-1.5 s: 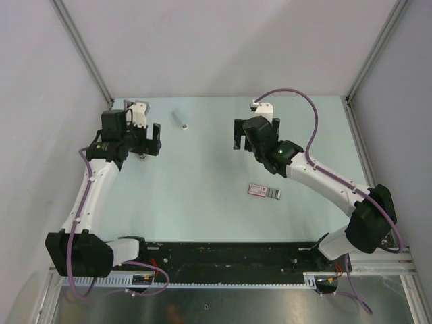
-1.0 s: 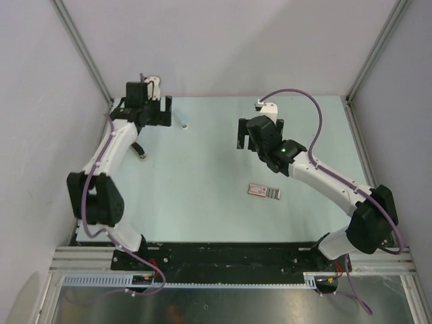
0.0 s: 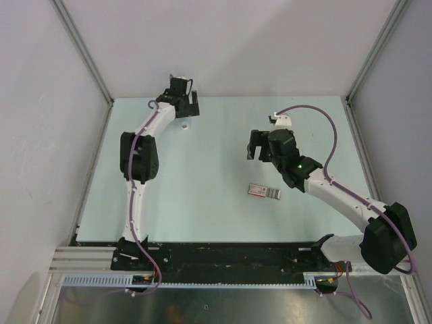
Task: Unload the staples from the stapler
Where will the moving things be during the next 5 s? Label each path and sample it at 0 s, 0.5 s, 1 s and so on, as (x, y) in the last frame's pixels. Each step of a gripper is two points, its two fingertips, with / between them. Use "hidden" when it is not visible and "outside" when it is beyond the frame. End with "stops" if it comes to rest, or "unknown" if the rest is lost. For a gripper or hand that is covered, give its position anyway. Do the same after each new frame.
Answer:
light blue stapler: (180, 119) (180, 119) (180, 119) (174, 144) (165, 179) (172, 184) (172, 184) (172, 184) hidden hidden (172, 174)
robot's left gripper: (175, 116)/(195, 114) (177, 125)/(189, 123) (180, 122)/(185, 122) (171, 148)/(176, 148) (163, 183)/(169, 183) (166, 187)/(187, 190) (126, 143)/(149, 139) (114, 161)/(137, 157) (114, 170)/(138, 167) (119, 174)/(140, 173) (136, 179)/(153, 186)
robot's right gripper: (249, 146)/(272, 146) (250, 148)/(272, 148) (249, 147)/(269, 147) (241, 151)/(262, 149) (227, 167)/(246, 163) (218, 180)/(237, 175) (183, 180)/(202, 176) (166, 187)/(183, 183) (168, 189)/(181, 186) (171, 188)/(177, 186) (168, 176)/(174, 176)

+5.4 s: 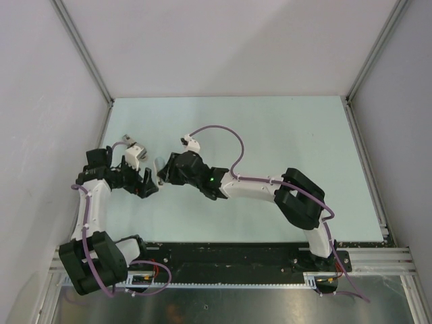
light blue stapler: (160, 171) (159, 172) (157, 173) (158, 176) (166, 180) (170, 183) (166, 177) (162, 183) (163, 191) stops
robot's left gripper: (143, 180)/(158, 188) (147, 180)/(159, 189) (153, 187)/(155, 189) (149, 191)/(150, 192) (141, 187)/(142, 188) (139, 182)/(140, 184) (144, 177)/(149, 186) (118, 153)/(136, 160) (113, 163)/(134, 163) (115, 166)/(136, 163) (124, 161)/(144, 156)
robot's right gripper: (160, 174)/(166, 174) (155, 173)/(161, 173) (156, 176)/(161, 178) (157, 186)/(162, 187) (165, 191)/(170, 190) (172, 194)/(176, 191) (173, 187)/(178, 185) (164, 187)/(169, 184) (165, 198)/(172, 194) (165, 203)/(181, 191) (169, 184)/(186, 173)

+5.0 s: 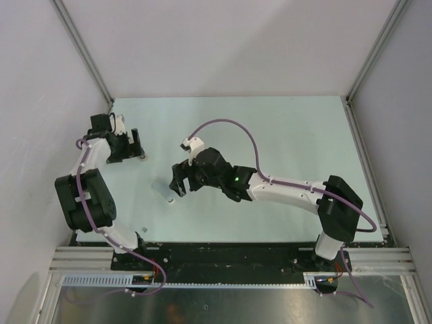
black and beige stapler: (135, 148) (135, 148) (136, 147) (145, 149) (186, 159) (198, 173) stops
robot's left gripper: (123, 160)/(144, 155) (129, 154)/(148, 147) (134, 151)/(142, 148) (139, 149)/(144, 147) (183, 164)/(188, 164) (193, 177)/(207, 181) (174, 152)/(194, 153) (135, 147)/(159, 147) (127, 153)/(151, 154) (129, 156)/(153, 158) (131, 158)/(155, 159)
robot's right gripper: (171, 186)/(187, 175) (177, 186)/(191, 177) (181, 186)/(194, 178) (184, 184)/(195, 176) (196, 178)/(208, 172) (208, 175)/(222, 171) (206, 181)/(222, 176) (189, 176)/(206, 174) (188, 173)/(204, 171) (190, 174)/(205, 172) (197, 175)/(203, 174)

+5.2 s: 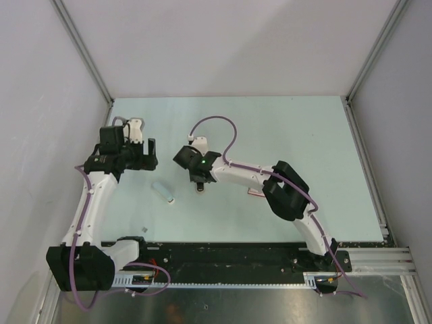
black and beige stapler: (199, 176) (197, 176) (195, 169) (196, 166) (196, 167) (196, 167) (197, 168) (198, 169) (207, 183) (217, 205) (214, 204)
robot's left gripper: (135, 160)/(156, 162) (158, 173)/(172, 178) (180, 185)/(193, 194) (183, 184)/(195, 192) (189, 184)/(192, 186) (187, 184)/(189, 185) (180, 181)/(181, 182) (177, 175)/(177, 176) (179, 175)/(180, 175) (175, 173)/(175, 173) (179, 170)/(179, 170)
robot's right gripper: (197, 176)/(203, 175) (196, 175)/(202, 174) (196, 165)/(202, 166) (197, 160)/(203, 162) (198, 167)/(203, 169) (196, 168)/(202, 170) (192, 176)/(197, 177) (199, 181)/(204, 181) (208, 189)/(213, 187) (218, 197)/(223, 195) (218, 197)/(223, 195)

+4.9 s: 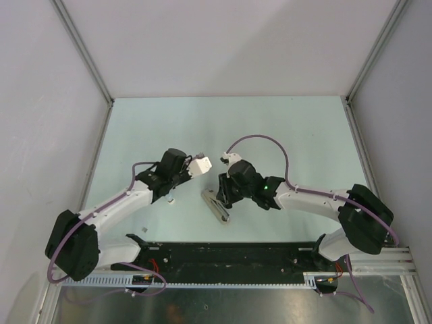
black and beige stapler: (215, 205) (204, 194) (204, 194) (204, 190) (196, 168) (195, 161) (194, 162) (195, 164) (200, 171) (204, 175) (205, 173)
robot's left gripper: (178, 171)/(178, 171) (174, 159)/(174, 159) (171, 167)/(171, 167) (172, 168)/(173, 169) (183, 176)/(189, 182) (188, 178)/(194, 186) (187, 183)/(190, 186) (178, 180)/(180, 182) (179, 175)/(180, 176) (176, 166)/(177, 168) (186, 163)/(188, 165)
robot's right gripper: (218, 197)/(223, 195) (201, 192)/(206, 190) (201, 199)/(215, 193) (204, 197)/(210, 195) (194, 166)/(201, 166) (194, 167)/(200, 167) (193, 170)/(199, 172) (193, 176)/(199, 176) (207, 192)/(213, 190) (215, 203)/(220, 200) (210, 191)/(216, 189)

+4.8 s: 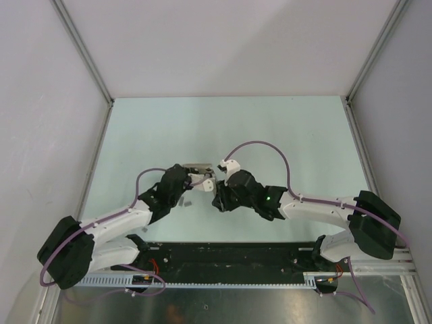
black and beige stapler: (205, 176) (204, 170) (203, 164) (196, 166) (190, 167) stops
red and white staple box: hidden hidden (264, 192) (264, 192) (264, 192) (264, 192) (264, 192) (264, 192) (258, 196) (245, 206) (244, 210)
robot's left gripper: (179, 165)/(179, 167) (183, 168)/(190, 175) (149, 146)/(170, 157) (135, 152)/(157, 160) (137, 155)/(158, 162) (137, 155)/(158, 163) stops
robot's right gripper: (214, 202)/(219, 199) (201, 172)/(206, 170) (206, 175)/(212, 174) (192, 171)/(199, 169) (191, 172)/(205, 166) (245, 164)/(259, 164) (264, 175)/(278, 177) (272, 186)/(286, 190) (261, 190)/(274, 194) (249, 200)/(262, 204) (240, 186)/(254, 189)

